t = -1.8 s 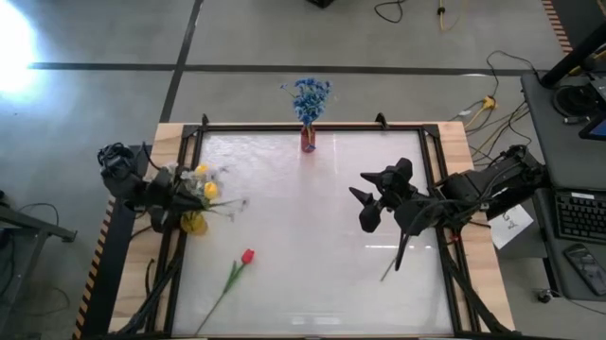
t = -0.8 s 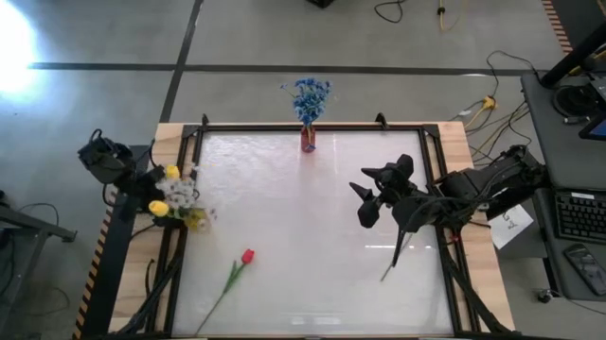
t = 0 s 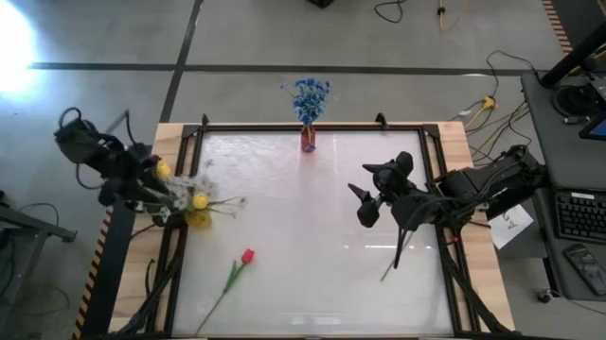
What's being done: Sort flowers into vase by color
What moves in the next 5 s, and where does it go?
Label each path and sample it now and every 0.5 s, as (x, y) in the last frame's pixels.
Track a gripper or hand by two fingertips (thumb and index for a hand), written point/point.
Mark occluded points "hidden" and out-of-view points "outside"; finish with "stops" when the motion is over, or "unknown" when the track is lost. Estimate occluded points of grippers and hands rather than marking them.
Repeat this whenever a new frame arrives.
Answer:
red tulip with bare stem: (411, 231) (411, 231) (411, 231) (411, 231) (411, 231) (411, 231) (393, 205) (375, 178) (357, 151) (342, 104) (337, 87)
robot's left gripper: (170, 195)/(162, 203) (166, 153)/(159, 162) (204, 171)/(204, 175) (240, 163)/(240, 166) (262, 141)/(263, 143) (242, 140)/(243, 142) (239, 136)/(240, 139) (228, 139)/(229, 142) (238, 159)/(238, 162) (257, 165)/(258, 168) (257, 127)/(258, 128)
robot's right gripper: (349, 184)/(362, 167) (346, 192)/(357, 175) (370, 178)/(384, 167) (396, 206)/(409, 204) (405, 210)/(417, 212) (412, 222)/(424, 225) (411, 217)/(415, 218) (385, 192)/(385, 192) (360, 139)/(360, 139) (343, 96)/(343, 96) (341, 74)/(341, 74)

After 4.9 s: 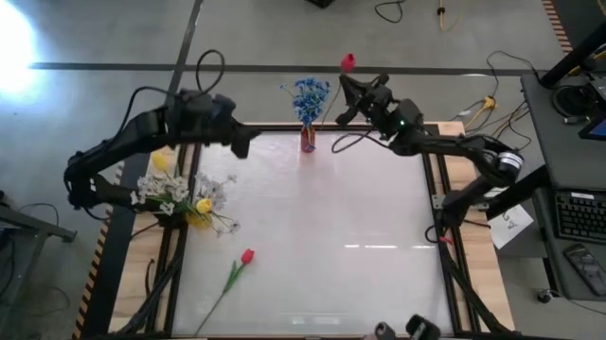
red tulip with bare stem: (337, 87) (336, 89) (330, 94) (322, 100) (313, 110) (307, 121) (305, 129) stops
red vase: (308, 139) (308, 139) (308, 139) (308, 139) (307, 143) (304, 150) stops
blue flower bunch: (310, 102) (310, 102) (310, 102) (308, 103) (306, 108) (304, 114) stops
human hand: outside (347, 327)/(361, 318) (341, 330)/(352, 322) (336, 337)/(344, 331) outside outside outside outside outside outside outside
robot's left gripper: (259, 132)/(260, 133) (259, 123)/(261, 124) (267, 129)/(268, 130) (267, 135)/(268, 136) (262, 132)/(264, 134) (260, 130)/(261, 131) (259, 129)/(261, 131) (245, 125)/(247, 126) (248, 131)/(249, 132) (232, 197)/(230, 200) (202, 288)/(200, 292)
robot's right gripper: (340, 76)/(340, 76) (338, 76)/(338, 76) (333, 81)/(333, 81) (323, 90)/(323, 90) (314, 103)/(314, 103) (310, 111)/(310, 111) (306, 124)/(306, 124) (309, 139)/(310, 132) (309, 146)/(311, 140) (320, 169)/(323, 161) (326, 191)/(332, 181)

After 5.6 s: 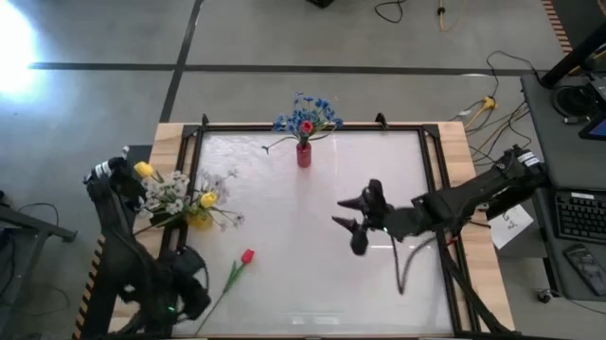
red tulip with green leaves: (229, 282) (229, 282) (229, 282) (240, 276) (266, 262) (286, 255) (307, 238) (326, 176) (339, 102) (344, 80) (326, 80)
yellow tulip: (205, 203) (209, 195) stops
robot's left gripper: (198, 282)/(203, 289) (222, 288)/(229, 294) (229, 280)/(238, 286) (229, 279)/(230, 279) (276, 255)/(276, 255) (305, 252)/(305, 252) (308, 243)/(308, 244) (272, 214)/(278, 226) (281, 196)/(286, 205) (281, 168)/(286, 174) (276, 153)/(282, 158)
robot's right gripper: (331, 215)/(336, 203) (354, 261)/(355, 247) (358, 260)/(360, 245) (358, 260)/(359, 245) (348, 268)/(350, 254) (309, 262)/(310, 246) (303, 246)/(304, 240) (325, 174)/(325, 174) (333, 100)/(333, 100) (350, 66)/(350, 66) (324, 59)/(324, 59)

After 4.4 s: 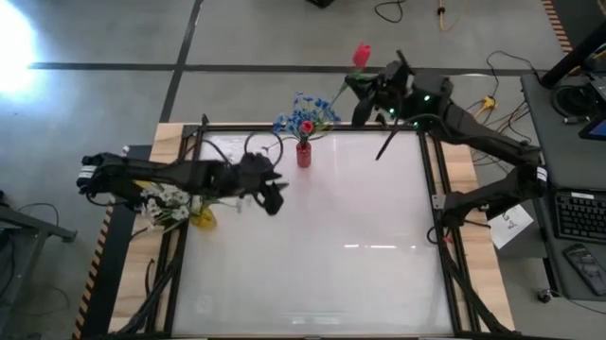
red tulip with bare stem: (305, 134) (308, 137) (311, 140) (308, 150) (305, 164) (300, 169) (305, 158) (304, 146) stops
red tulip with green leaves: (347, 80) (330, 80) (312, 79) (307, 86) (304, 91) (305, 90) (309, 87) (307, 91) (304, 103) (306, 113) (310, 115)
blue flower bunch: (305, 118) (306, 120) (307, 122) (307, 130) (304, 143) (307, 151) (309, 140) (309, 127) stops
robot's left gripper: (282, 177)/(287, 184) (277, 151)/(283, 157) (275, 158)/(281, 163) (286, 166)/(291, 172) (292, 169)/(297, 174) (290, 160)/(296, 165) (292, 156)/(298, 160) (288, 146)/(295, 149) (285, 135)/(292, 138) (265, 111)/(271, 115) (237, 116)/(242, 122)
robot's right gripper: (345, 78)/(345, 78) (331, 52)/(331, 52) (310, 79)/(310, 79) (305, 86)/(305, 86) (301, 92)/(301, 92) (302, 91)/(302, 91) (307, 87)/(307, 87) (304, 90)/(304, 90) (302, 100)/(302, 100) (302, 120)/(302, 119) (301, 105)/(303, 95)

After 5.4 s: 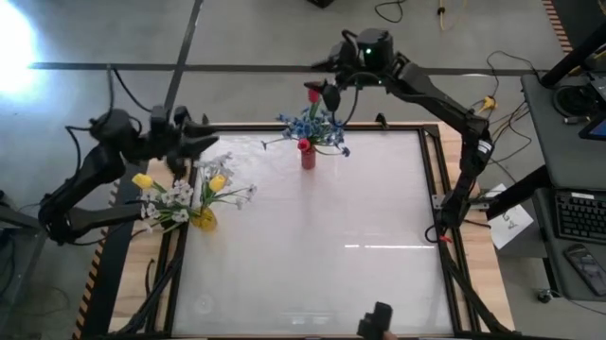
yellow vase: (203, 218) (203, 218) (203, 218) (203, 218) (203, 218) (206, 215) (211, 210) (215, 206) (218, 201) (221, 196) (224, 192)
white flower bunch: (190, 193) (190, 193) (190, 193) (190, 193) (190, 193) (194, 187) (199, 180) (204, 173) (206, 168) (208, 163) (210, 159)
yellow tulip: (162, 191) (162, 191) (162, 191) (162, 191) (162, 191) (165, 187) (169, 183) (173, 178) (177, 175) (180, 171) (184, 167)
yellow tulip: (212, 191) (212, 191) (212, 191) (212, 191) (212, 191) (216, 186) (221, 180) (225, 175) (227, 168) (229, 161) (231, 154)
robot's left gripper: (220, 128)/(221, 136) (223, 164)/(216, 170) (217, 243)/(210, 247) (196, 283)/(195, 287) (184, 262)/(187, 266) (187, 246)/(190, 249) (195, 236)/(199, 238) (203, 219)/(208, 221) (214, 199)/(218, 201) (217, 206)/(221, 212) (230, 235)/(226, 244)
robot's right gripper: (304, 86)/(310, 70) (316, 69)/(324, 53) (330, 71)/(339, 56) (331, 74)/(340, 60) (331, 74)/(340, 60) (331, 72)/(341, 58) (331, 70)/(341, 56) (332, 72)/(342, 59) (334, 80)/(344, 66) (336, 92)/(344, 75) (328, 107)/(334, 90)

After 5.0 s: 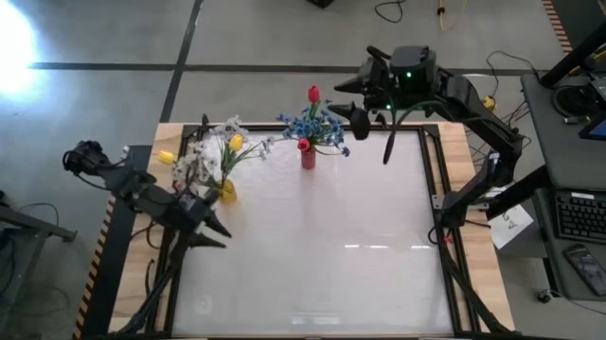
robot's left gripper: (230, 235)/(226, 244) (241, 255)/(241, 255) (245, 264)/(245, 264) (237, 264)/(237, 264) (235, 264)/(235, 264) (240, 245)/(240, 245) (241, 237)/(241, 237) (236, 232)/(236, 232) (233, 225)/(233, 225) (234, 230)/(234, 230) (235, 231)/(235, 231)
robot's right gripper: (328, 107)/(334, 90) (312, 125)/(315, 112) (314, 135)/(315, 132) (352, 131)/(353, 128) (350, 155)/(350, 152) (346, 181)/(346, 178) (364, 192)/(364, 190) (371, 199)/(371, 197) (379, 204)/(378, 202) stops

